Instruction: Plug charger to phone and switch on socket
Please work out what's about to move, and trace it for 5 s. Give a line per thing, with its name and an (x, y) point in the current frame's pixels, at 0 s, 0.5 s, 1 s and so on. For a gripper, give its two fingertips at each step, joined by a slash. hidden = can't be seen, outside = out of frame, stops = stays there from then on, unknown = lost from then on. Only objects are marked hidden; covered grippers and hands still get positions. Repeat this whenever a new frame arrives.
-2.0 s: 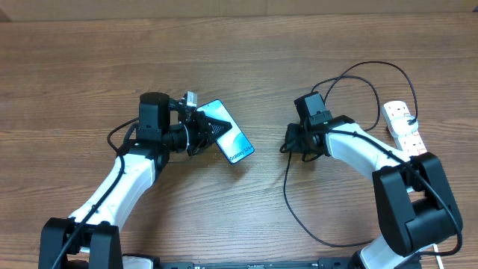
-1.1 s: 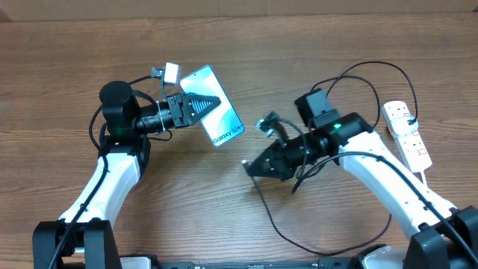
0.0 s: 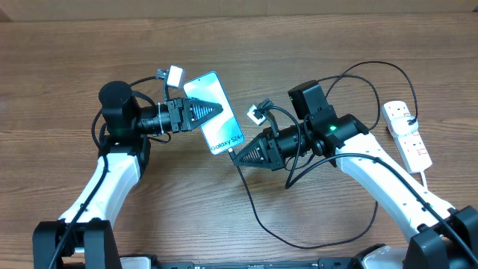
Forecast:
robot's right gripper: (236, 161)/(236, 161) (236, 161)/(236, 161) (234, 159)/(234, 159) (233, 158)/(233, 158) (231, 154)/(231, 154) (231, 154)/(233, 150) (234, 158)/(243, 148) (238, 170)/(256, 155) (237, 153)/(245, 149) (238, 152)/(238, 152) (238, 151)/(238, 151)

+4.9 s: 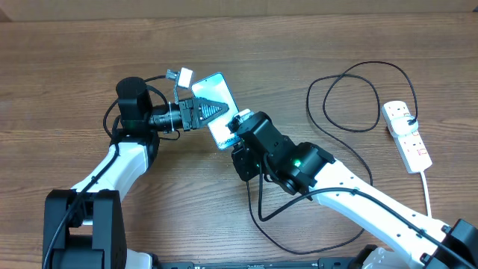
Galaxy smartphone: (217, 111) (220, 114) (223, 112) (237, 130) (230, 149) (226, 152) (225, 152) (224, 152) (224, 151) (226, 147) (227, 144)
robot's left gripper: (228, 109)/(228, 109) (230, 112)/(230, 112) (231, 108)/(231, 108) (246, 139)/(246, 139) (235, 147)/(235, 147) (229, 151)/(231, 151) (224, 152)/(231, 150) (223, 151)/(233, 148) (216, 152)/(228, 149) (218, 140)/(230, 136) (217, 138)/(230, 134)
robot's right gripper: (238, 151)/(238, 151) (242, 156)/(243, 156) (237, 152)/(256, 144) (273, 133)/(303, 127) (279, 138)/(311, 134) (274, 139)/(308, 134) (272, 139)/(310, 134) (272, 139)/(310, 134) (271, 138)/(310, 132) stops

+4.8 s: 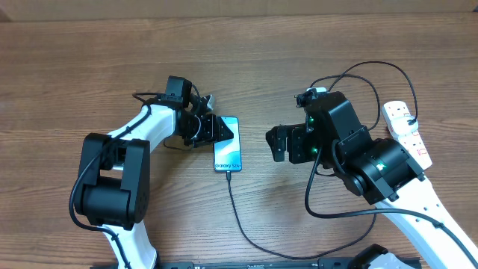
robot's left gripper: (217, 140)/(230, 136) (216, 136)/(228, 131) (213, 138)/(227, 133) (195, 142)/(212, 137) (169, 83)/(198, 82) (107, 133)/(153, 127) (91, 173)/(143, 159) (92, 173)/(143, 159) stops
robot's right gripper: (271, 137)/(309, 132) (270, 135)/(308, 129) (267, 136)/(306, 131) (267, 129)/(298, 124) (319, 154)/(319, 154) (410, 136)/(410, 136) (431, 139)/(431, 139) (427, 132)/(427, 132) (421, 134)/(421, 134) (418, 133)/(418, 133) (416, 134)/(416, 134)

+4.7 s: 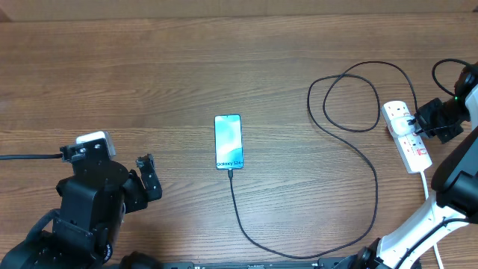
robot's right gripper: (418, 133)/(418, 133) (415, 134)/(415, 134) (412, 138)/(412, 138) outside outside outside outside outside outside outside (395, 143)/(438, 145)

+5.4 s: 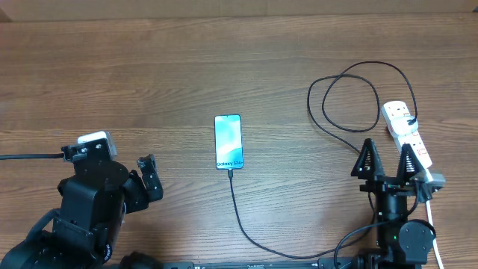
robot's left gripper: (98, 173)/(148, 160) (98, 173)/(148, 160) (98, 173)/(148, 160) (98, 173)/(148, 160) (98, 173)/(148, 160) (98, 173)/(148, 160) (88, 209)/(127, 186) (116, 165)/(150, 154) (124, 161)/(160, 155) stops
robot's right gripper: (369, 141)/(404, 145) (357, 148)/(390, 156) (357, 148)/(390, 156) stops

